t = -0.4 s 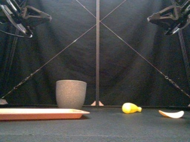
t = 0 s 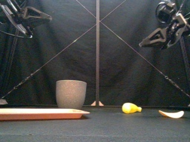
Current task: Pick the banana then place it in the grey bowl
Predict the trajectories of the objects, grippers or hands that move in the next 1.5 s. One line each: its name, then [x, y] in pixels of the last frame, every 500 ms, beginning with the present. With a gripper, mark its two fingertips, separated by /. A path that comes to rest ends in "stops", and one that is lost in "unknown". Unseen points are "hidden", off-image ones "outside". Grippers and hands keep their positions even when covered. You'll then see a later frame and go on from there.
right gripper: [140, 45]/[140, 46] [138, 68]/[137, 62] [125, 77]/[124, 74] [135, 105]/[130, 102]

